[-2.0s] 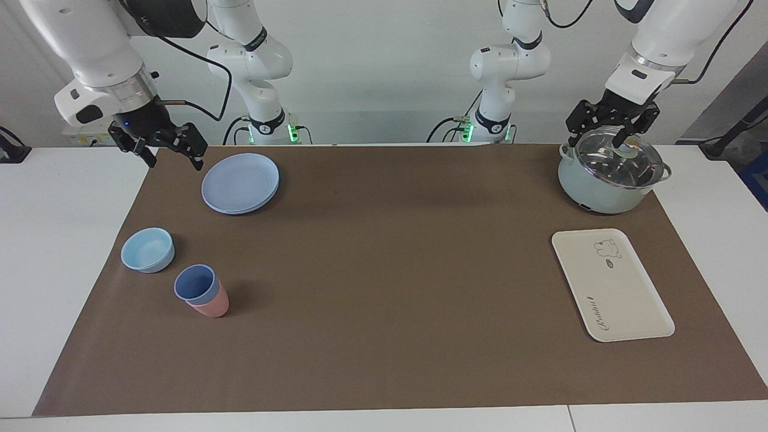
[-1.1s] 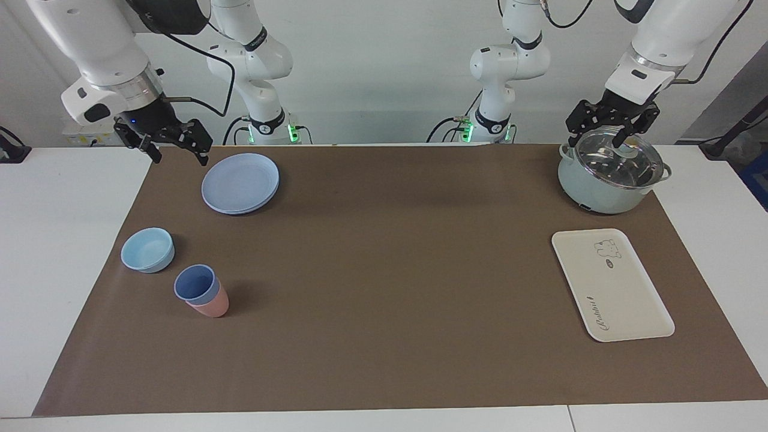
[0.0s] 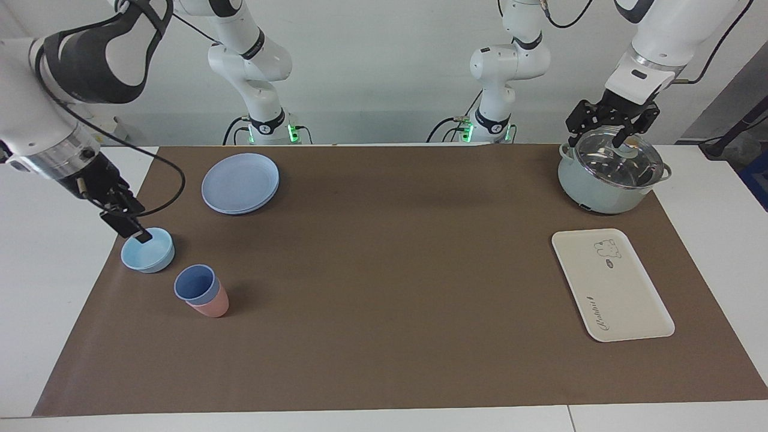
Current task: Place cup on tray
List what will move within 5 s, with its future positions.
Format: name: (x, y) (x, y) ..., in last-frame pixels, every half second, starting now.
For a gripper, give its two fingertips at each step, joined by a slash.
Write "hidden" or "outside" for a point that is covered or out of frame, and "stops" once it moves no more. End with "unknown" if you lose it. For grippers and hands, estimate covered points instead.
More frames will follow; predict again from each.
blue cup: (202, 289) (202, 289) (202, 289) (202, 289) (202, 289) (205, 286) (218, 283) (248, 271) (311, 241) (368, 217) (395, 210)
pink cup: (206, 296) (206, 296) (206, 296) (206, 296) (207, 296) (210, 294) (221, 292) (249, 281) (310, 254) (365, 231) (391, 225)
robot's left gripper: (574, 144)/(615, 144) (574, 144)/(615, 144) (574, 144)/(615, 144) (574, 144)/(615, 144) (574, 144)/(615, 144) (574, 144)/(615, 144) (574, 144)/(615, 144) (574, 144)/(615, 144) (574, 144)/(615, 144) (553, 148)/(592, 149) (452, 164)/(487, 166)
robot's right gripper: (140, 213)/(147, 240) (135, 260)/(134, 291) (163, 287)/(157, 318) (187, 288)/(181, 320) (206, 284)/(197, 316) (212, 281)/(203, 312) (225, 282)/(218, 311) (254, 274)/(251, 299) (312, 242)/(318, 263) (366, 222)/(372, 244) (396, 214)/(401, 237)

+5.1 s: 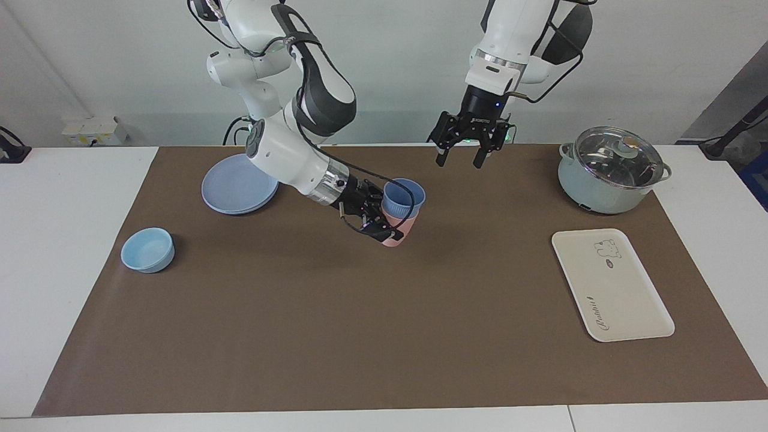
blue cup: (400, 209) (398, 210) (398, 210) (408, 203) (437, 179) (510, 186) (618, 224) (612, 248) (603, 254) stops
pink cup: (396, 224) (395, 224) (395, 226) (392, 226) (385, 227) (349, 241) (283, 263) (236, 277) (217, 281) (209, 282) (206, 282)
robot's left gripper: (442, 164)/(476, 166) (422, 182)/(449, 184) (410, 198)/(432, 199) (415, 205)/(417, 205) (434, 174)/(436, 174) (539, 177)/(541, 177) (643, 218)/(645, 218) (629, 248)/(631, 248) (619, 254)/(621, 254) (611, 249)/(638, 252) (606, 208)/(646, 213)
robot's right gripper: (396, 214)/(401, 237) (395, 215)/(399, 238) (395, 215)/(399, 238) (394, 217)/(397, 240) (392, 218)/(395, 241) (359, 234)/(356, 260) (293, 256)/(283, 284) (246, 272)/(233, 299) (229, 274)/(214, 301) (222, 275)/(203, 305) (195, 271)/(184, 300)

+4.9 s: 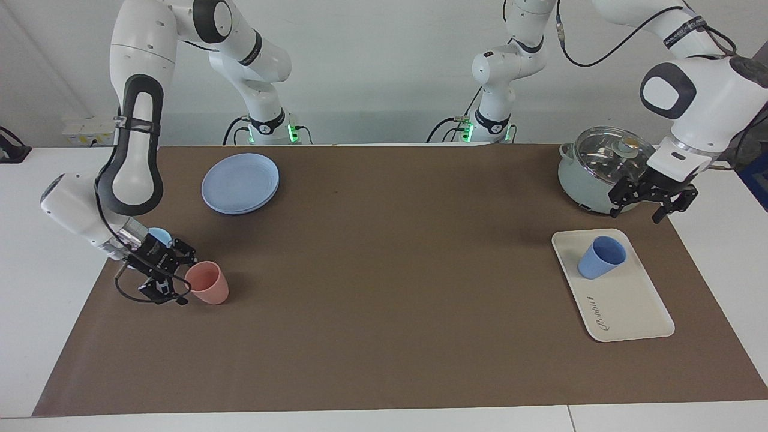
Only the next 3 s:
robot's left gripper: (615, 215)/(655, 220) (550, 191)/(588, 195) (540, 169)/(579, 173) (555, 154)/(597, 157) (558, 155)/(599, 158) (559, 156)/(601, 159) (564, 155)/(606, 157)
robot's right gripper: (201, 273)/(186, 302) (160, 262)/(171, 282) (147, 227)/(173, 241) (179, 192)/(216, 200) (170, 167)/(210, 173) (167, 163)/(209, 168) (168, 161)/(209, 166)

